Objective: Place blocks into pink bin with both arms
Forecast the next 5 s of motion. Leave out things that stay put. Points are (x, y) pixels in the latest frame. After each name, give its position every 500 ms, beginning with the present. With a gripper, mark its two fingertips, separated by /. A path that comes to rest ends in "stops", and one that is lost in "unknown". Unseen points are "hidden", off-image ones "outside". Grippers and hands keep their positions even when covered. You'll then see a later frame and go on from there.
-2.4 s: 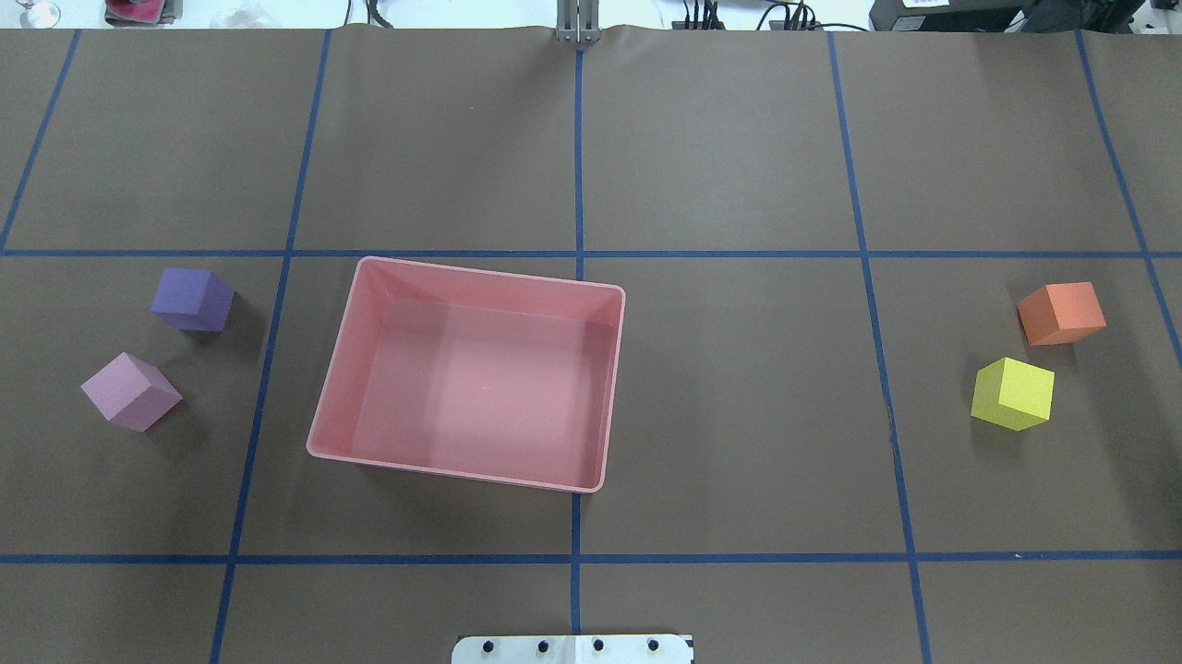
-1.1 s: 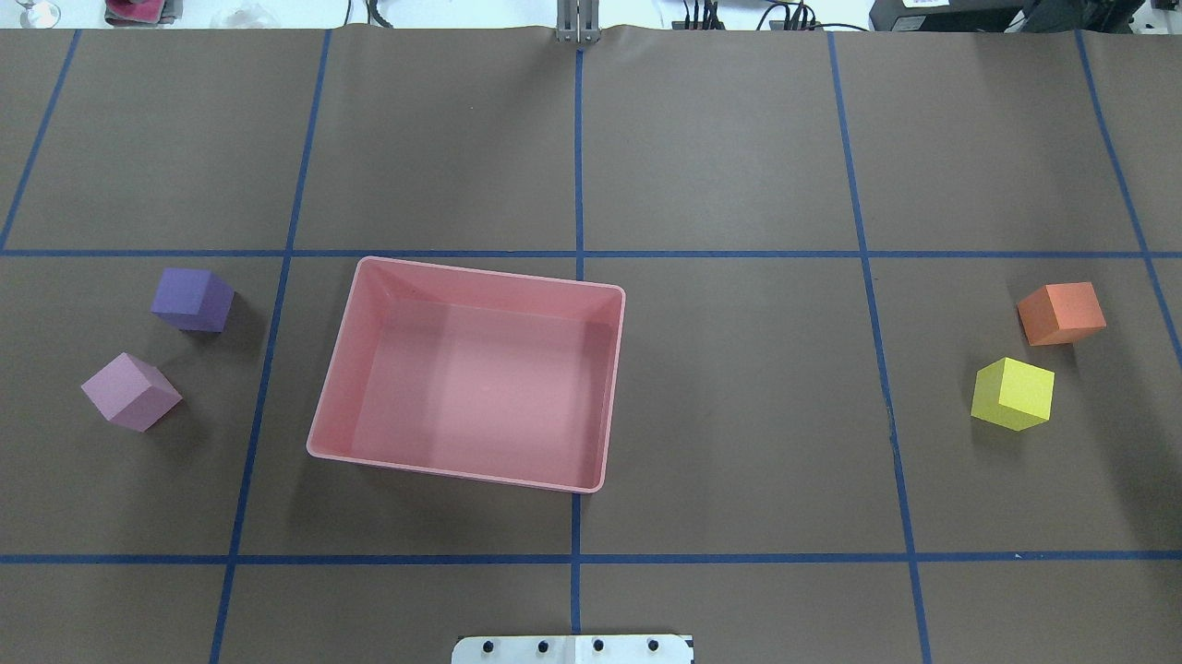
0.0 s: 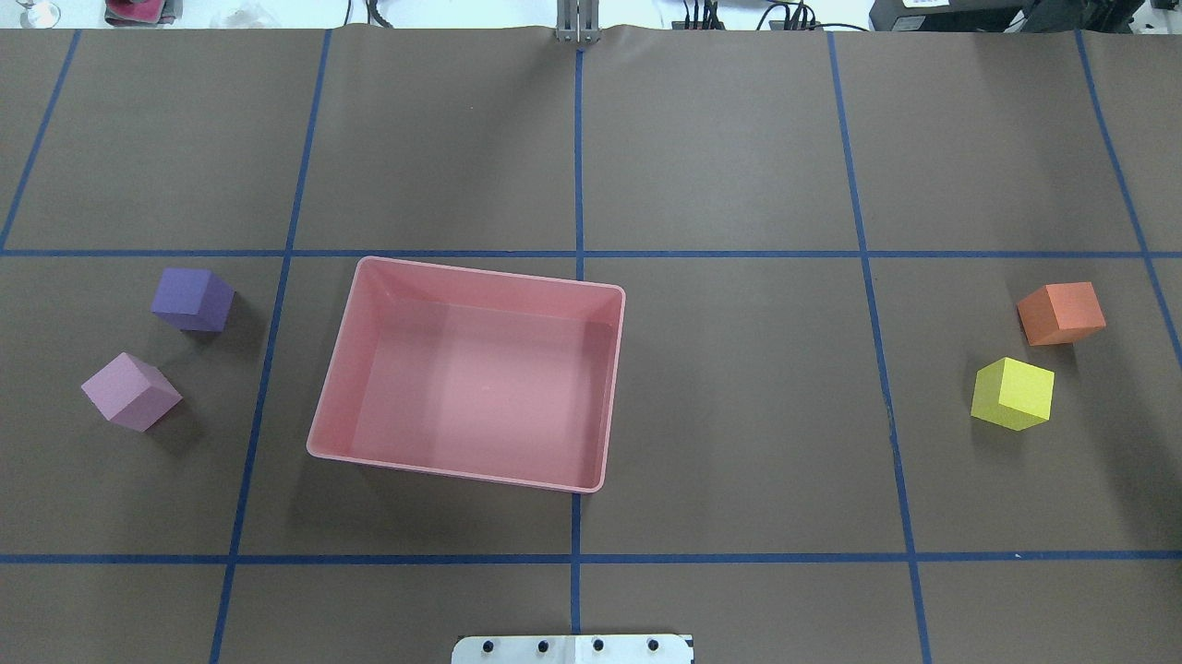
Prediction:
light pink block: (131, 391) (131, 391) (131, 391) (131, 391) (131, 391) (131, 391) (131, 391) (131, 391) (132, 391) (116, 387) (76, 366)
robot's left gripper: outside (13, 277)/(82, 306) (80, 324)/(140, 362) (95, 351)/(151, 392) (88, 366)/(145, 406) (87, 370)/(142, 409) (86, 371)/(140, 411) (91, 369)/(145, 409) (104, 373)/(146, 403) (101, 374)/(134, 397) (43, 351)/(84, 374)
robot's right gripper: outside outside outside (1151, 264)/outside (1134, 266)/outside (1133, 267)/outside (1133, 266)/outside (1134, 267)/outside (1134, 267)/outside (1132, 265)/outside (1082, 264)/(1150, 267)

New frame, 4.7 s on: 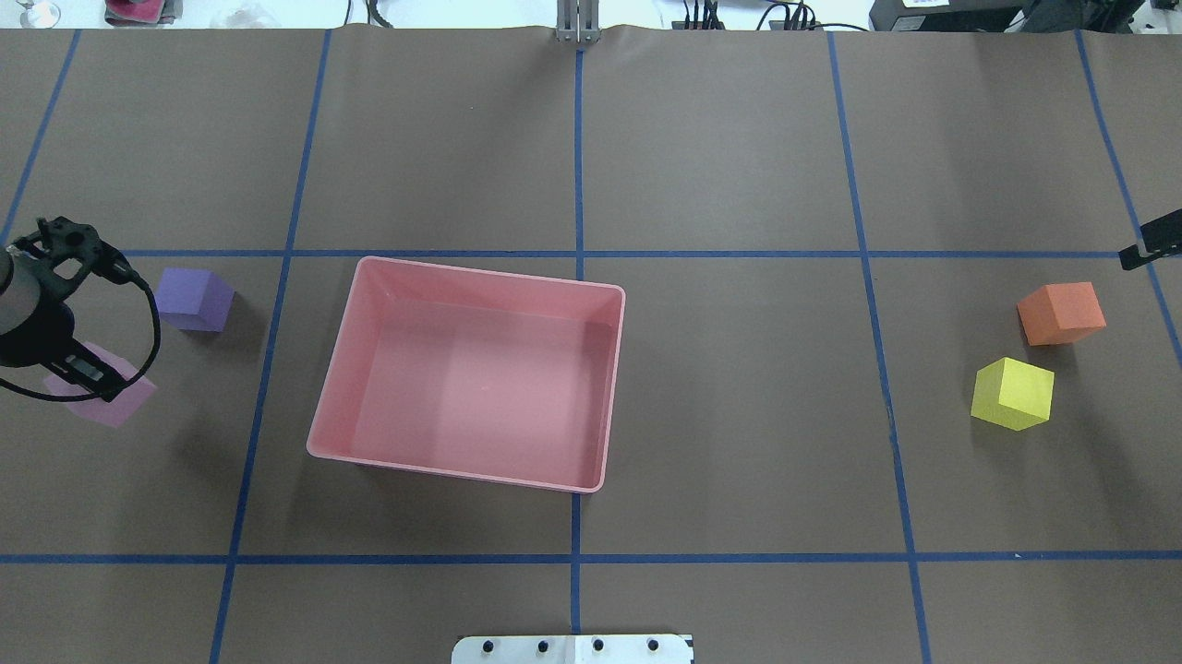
light pink block: (98, 384) (73, 346) (104, 273) (205, 236) (270, 234) (286, 241) (290, 245) (292, 247) (338, 277) (422, 316) (487, 351)
yellow block: (1012, 393) (1012, 393) (1012, 393) (1012, 393) (1012, 393) (1012, 393) (1012, 393) (1012, 393) (1007, 380) (1008, 343) (987, 300)
robot's left gripper: (79, 370)/(115, 393) (29, 331)/(74, 351) (65, 260)/(117, 272) (167, 213)/(225, 217) (249, 228)/(307, 229) (254, 233)/(312, 235) (257, 238)/(315, 240) (260, 238)/(318, 240) (298, 266)/(356, 267) (398, 314)/(454, 314) (470, 354)/(520, 355)
robot's right gripper: (1125, 263)/outside (1043, 270)/(1113, 275) (992, 296)/(1066, 312) (988, 331)/(1063, 347) (981, 353)/(1056, 369) (991, 367)/(1067, 384) (981, 383)/(1056, 399) (983, 388)/(1052, 404) (988, 377)/(1033, 387) (990, 337)/(1035, 350) (971, 293)/(1013, 308)

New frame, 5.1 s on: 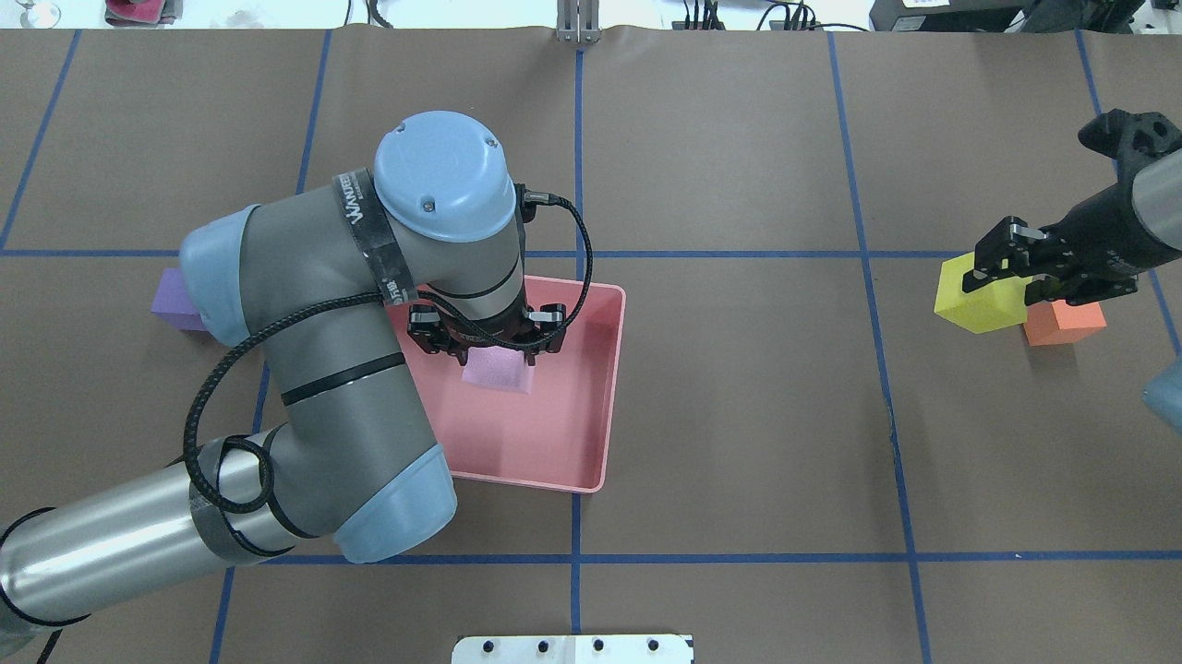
light pink block: (500, 358) (522, 332) (519, 334) (519, 334) (519, 334) (519, 334) hidden hidden hidden hidden hidden
yellow block: (983, 291) (916, 250) (795, 246) (689, 294) (583, 343) (511, 380) (485, 403) stops
robot's left gripper: (469, 357)/(525, 357) (453, 346)/(535, 349) (341, 266)/(431, 283) (207, 227)/(296, 246) (166, 240)/(247, 252) (168, 251)/(241, 257) (161, 256)/(233, 263) (142, 262)/(214, 271) (129, 275)/(200, 284) stops
robot's right gripper: (966, 286)/(1008, 301) (904, 236)/(948, 251) (775, 229)/(823, 248) (640, 268)/(689, 290) (543, 329)/(594, 349) (488, 374)/(537, 391) (459, 403)/(506, 418) stops

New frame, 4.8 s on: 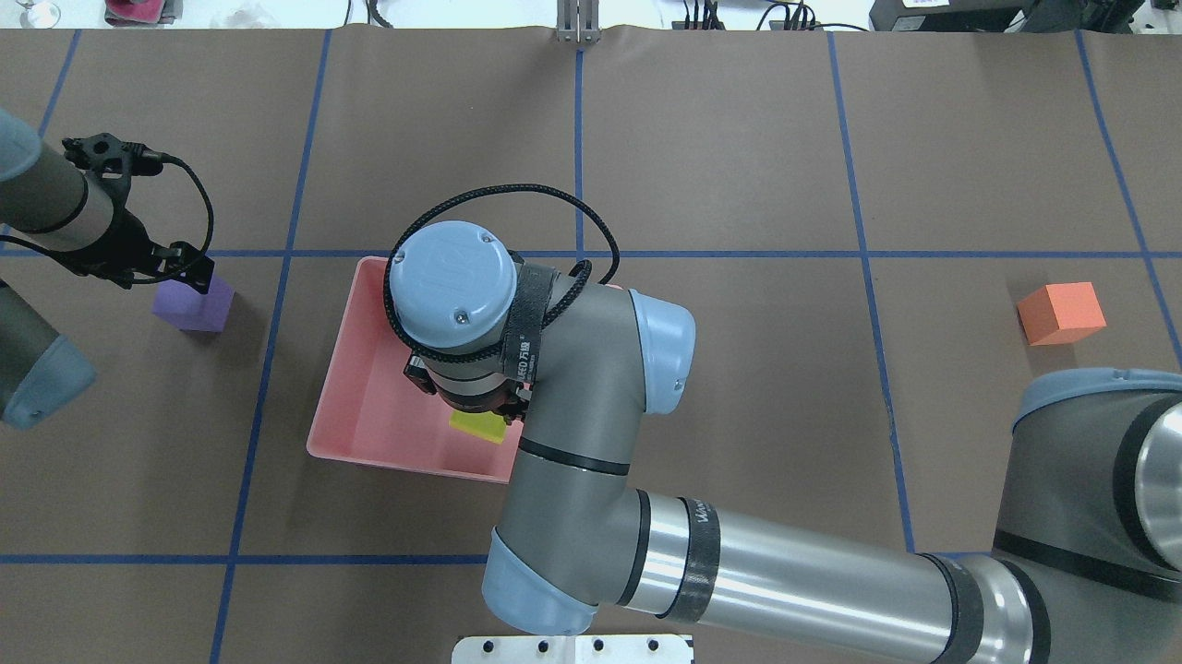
yellow block: (482, 408) (475, 416) (449, 424) stops
purple block: (192, 299) (192, 299) (192, 299) (192, 299) (196, 290) (205, 251) (214, 212) (272, 246) (341, 298) (385, 332) (383, 334)
robot's left gripper: (132, 281)/(204, 287) (136, 281)/(207, 287) (140, 284)/(210, 289) (162, 289)/(224, 293) (174, 288)/(219, 290) (161, 246)/(212, 246) (182, 200)/(243, 198) (237, 204)/(298, 201) (337, 292)/(396, 288) (358, 320)/(416, 318) (356, 323)/(415, 322)
robot's right gripper: (463, 403)/(508, 417) (448, 394)/(506, 414) (435, 376)/(511, 404) (436, 348)/(513, 379) (448, 320)/(527, 354) (549, 260)/(633, 287) (813, 206)/(900, 199) (960, 216)/(1035, 192) (1024, 252)/(1093, 232) (1053, 287)/(1118, 268) (1049, 288)/(1113, 271)

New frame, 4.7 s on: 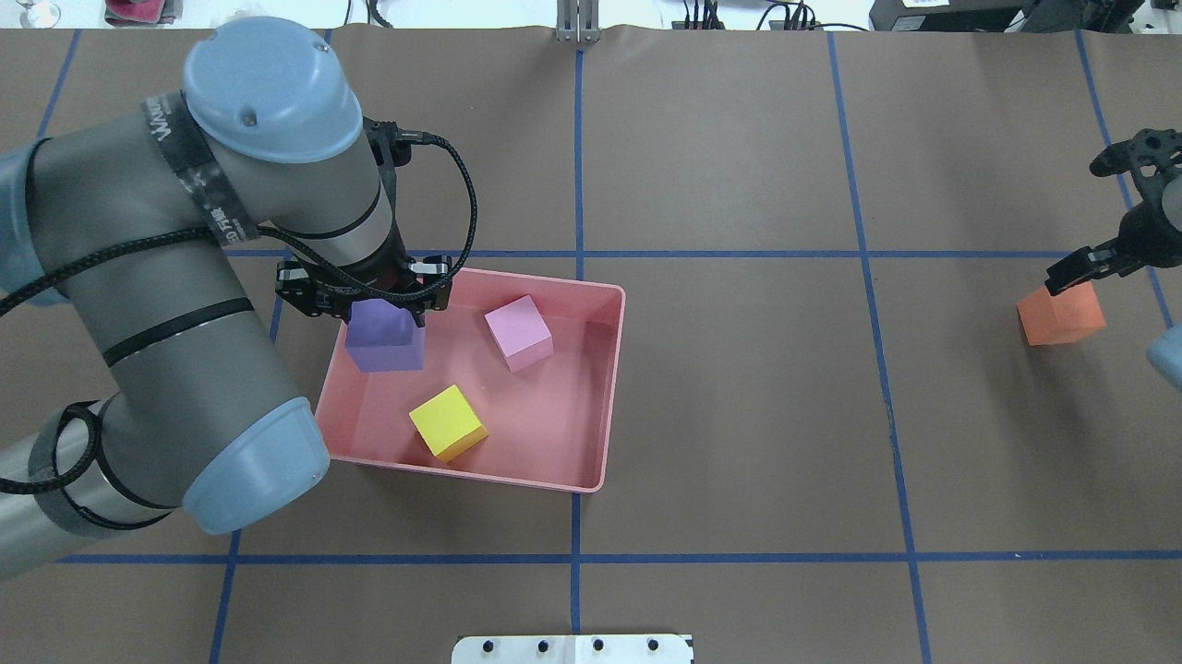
purple block: (386, 332) (381, 335) (380, 336) (380, 336) (386, 350) (400, 373) (417, 361) (424, 345) stops
orange block: (1060, 314) (1060, 314) (1060, 314) (1060, 314) (1060, 314) (1059, 314) (1046, 304) (1000, 254) (889, 207) (762, 264) (640, 327)
robot's left gripper: (359, 321)/(417, 319) (355, 324)/(413, 323) (354, 324)/(412, 323) (354, 325)/(412, 324) (358, 333)/(416, 332) (372, 353)/(427, 353) (362, 351)/(450, 352) (363, 348)/(451, 349) (328, 317)/(417, 324) (208, 277)/(297, 296) (92, 244)/(178, 270)
robot's right gripper: (1053, 289)/(1117, 271) (1044, 287)/(1108, 271) (1031, 299)/(1095, 283) (1034, 307)/(1097, 292) (1036, 313)/(1100, 299) (1035, 314)/(1095, 300) (1033, 309)/(1072, 300) (984, 251)/(1027, 245) (866, 194)/(915, 195) (721, 229)/(772, 234) (615, 319)/(665, 322)

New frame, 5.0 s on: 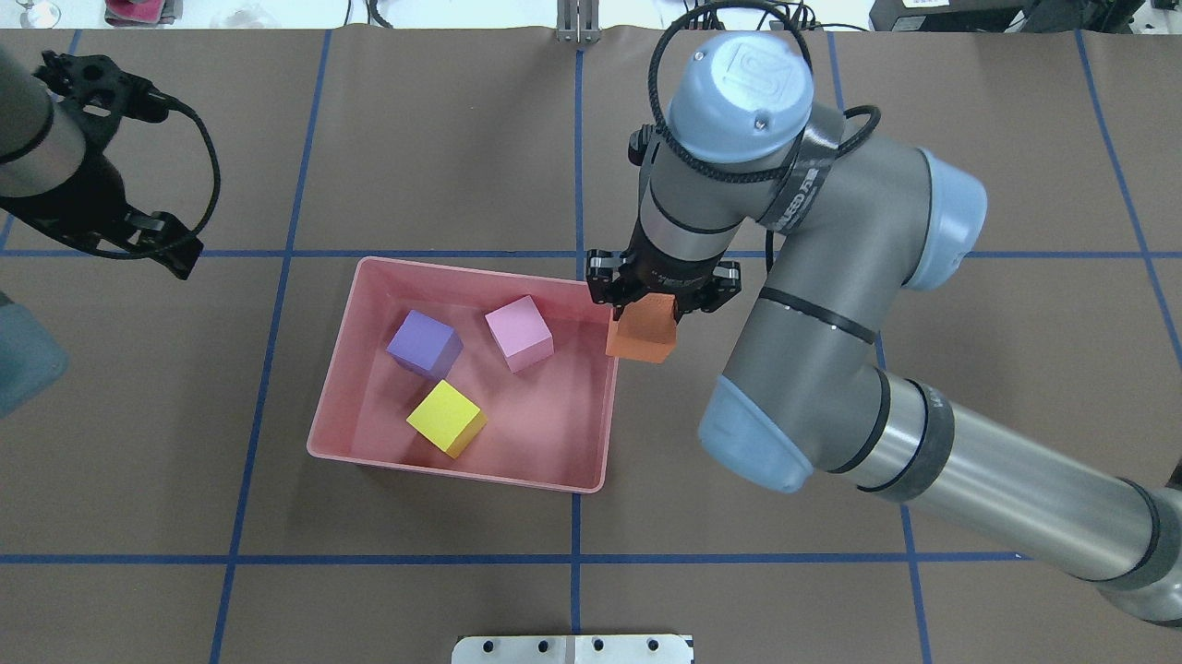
orange block: (643, 325) (600, 361) (558, 392) (532, 384) stops
robot's left gripper: (99, 245)/(186, 271) (37, 244)/(120, 272) (30, 243)/(113, 272) (28, 241)/(112, 270) outside/(72, 254) outside outside outside outside outside outside
robot's right gripper: (620, 314)/(669, 318) (561, 369)/(611, 371) (537, 383)/(587, 386) (509, 370)/(590, 384) (544, 310)/(628, 325) (788, 200)/(872, 196) (1023, 134)/(1108, 130) (1134, 187)/outside outside outside outside

